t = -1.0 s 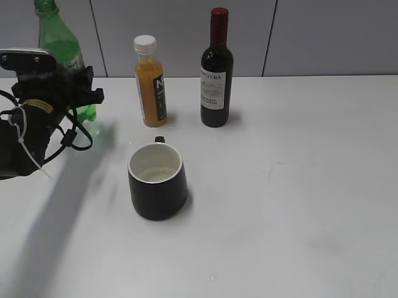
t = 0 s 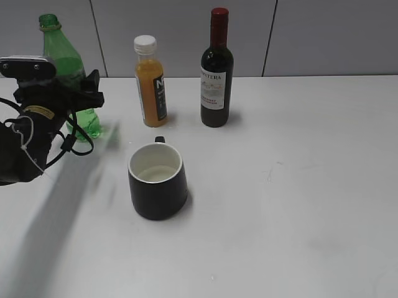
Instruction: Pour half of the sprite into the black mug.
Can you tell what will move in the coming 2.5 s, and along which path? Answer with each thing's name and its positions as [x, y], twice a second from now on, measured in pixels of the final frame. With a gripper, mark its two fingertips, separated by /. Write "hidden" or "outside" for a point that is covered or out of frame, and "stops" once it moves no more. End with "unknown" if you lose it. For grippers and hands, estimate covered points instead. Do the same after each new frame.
robot's left gripper: [55, 72]/[93, 75] [36, 79]/[77, 82] [5, 78]/[50, 86] outside outside outside

